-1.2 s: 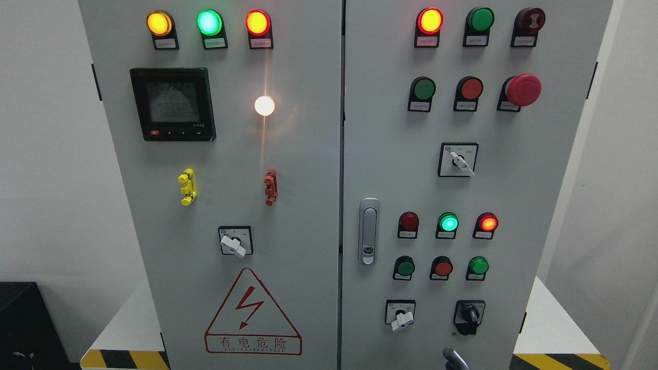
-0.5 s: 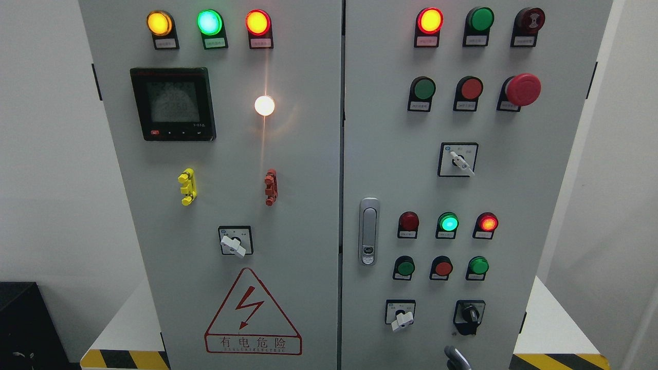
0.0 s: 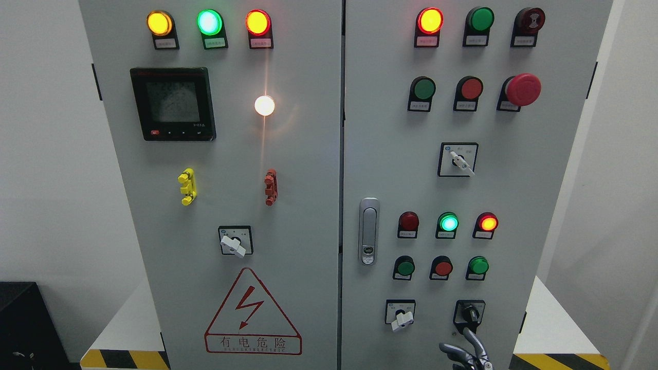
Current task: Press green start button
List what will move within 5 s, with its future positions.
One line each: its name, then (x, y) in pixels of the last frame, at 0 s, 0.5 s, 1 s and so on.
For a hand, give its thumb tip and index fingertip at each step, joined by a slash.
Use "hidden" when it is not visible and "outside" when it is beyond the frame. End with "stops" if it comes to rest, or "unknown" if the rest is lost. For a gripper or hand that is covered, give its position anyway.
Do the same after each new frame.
five-fingered robot hand: (433, 369)/(465, 330) (425, 369)/(458, 317) (416, 368)/(451, 303) (407, 355)/(437, 292) (398, 341)/(423, 281) (389, 328)/(409, 270) (383, 325)/(405, 268) (382, 323)/(404, 267) (382, 322)/(404, 267) (391, 327)/(411, 272) (403, 339)/(433, 283)

